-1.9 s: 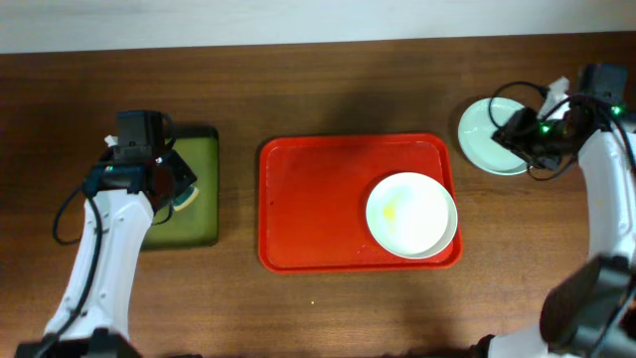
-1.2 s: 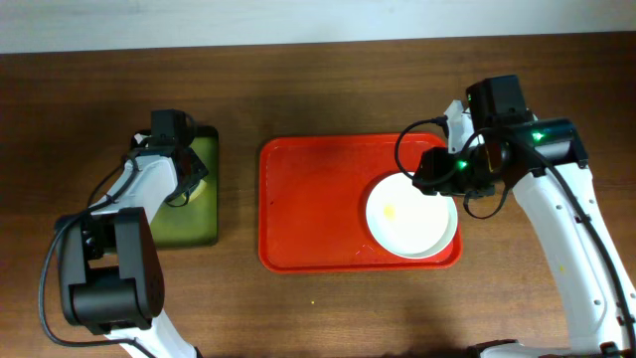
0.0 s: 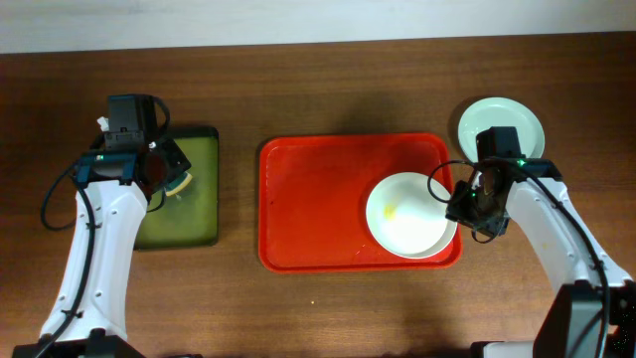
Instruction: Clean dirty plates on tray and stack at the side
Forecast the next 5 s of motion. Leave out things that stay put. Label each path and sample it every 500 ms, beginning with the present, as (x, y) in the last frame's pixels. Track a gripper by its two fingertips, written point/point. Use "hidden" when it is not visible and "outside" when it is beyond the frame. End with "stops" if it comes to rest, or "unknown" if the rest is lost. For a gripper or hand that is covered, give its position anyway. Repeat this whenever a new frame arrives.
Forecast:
white plate: (411, 215) (411, 215) (385, 216) (364, 217) (353, 213) (342, 210) (329, 215) (329, 215) (327, 216) (325, 215) (323, 212)
green and yellow sponge: (173, 177) (173, 177) (175, 176) (189, 173) (231, 175) (279, 190) (310, 202) (313, 208) (315, 216) (310, 219) (315, 216)
robot's left gripper: (163, 167)/(163, 167) (163, 167)/(163, 167) (163, 167)/(163, 167) (173, 166)/(173, 166) (222, 163)/(222, 163) (286, 179)/(286, 179) (310, 195)/(310, 195) (293, 203)/(293, 203) (316, 208)/(316, 208) (309, 227)/(309, 227) (309, 201)/(309, 201)
robot's right gripper: (451, 215)/(470, 224) (441, 230)/(456, 235) (441, 231)/(445, 233) (396, 217)/(397, 217) (391, 208)/(392, 208) (379, 205)/(380, 205) (369, 209)/(369, 209) (369, 209)/(369, 209) (367, 210)/(367, 210) stops

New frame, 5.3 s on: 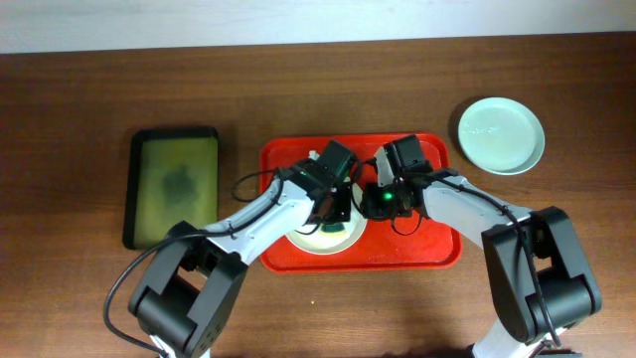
white plate: (323, 212) (329, 204) (341, 168) (345, 142) (345, 141) (349, 145) (379, 136) (450, 105) (499, 106) (511, 118) (508, 125)
green and yellow sponge: (336, 213) (289, 206) (233, 164) (175, 177) (164, 187) (165, 191) stops
robot's left gripper: (333, 211)/(333, 211) (281, 199)/(281, 199) (221, 155)/(221, 155) (173, 174)/(173, 174) (161, 192)/(161, 192) (133, 187)/(172, 157) (122, 181)/(163, 148) stops
robot's right gripper: (363, 207)/(363, 207) (368, 203)/(368, 203) (388, 153)/(388, 153) (376, 120)/(376, 119) (376, 111)/(376, 111) (378, 103)/(378, 103) (372, 117)/(372, 117) (495, 108)/(496, 108) (549, 123)/(549, 123) (552, 137)/(552, 137) (531, 140)/(549, 151)

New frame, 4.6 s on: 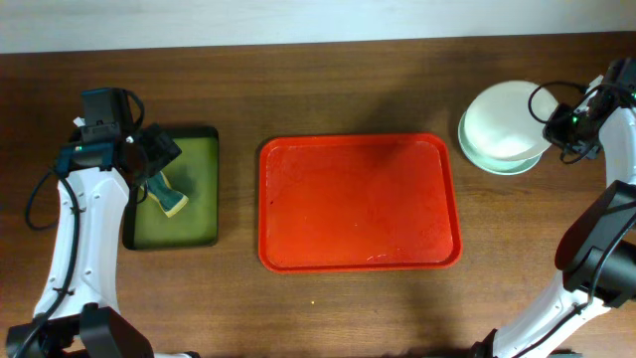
white plate: (512, 120) (507, 127) (503, 133) stops
robot's right gripper: (549, 136)/(555, 139) (532, 133)/(555, 148) (495, 145)/(536, 154) (462, 227)/(521, 227) (474, 256)/(536, 249) (441, 223)/(494, 208) (440, 214)/(494, 202) (439, 214)/(493, 204) (435, 220)/(487, 211) stops

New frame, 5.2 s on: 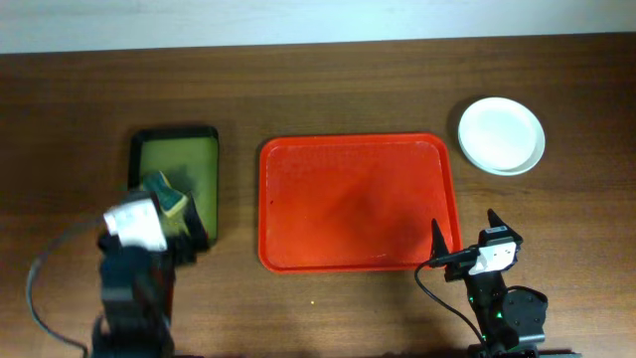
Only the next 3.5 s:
robot's left gripper: (131, 212)/(189, 200) (155, 216)/(211, 214) (160, 224)/(214, 222) stops

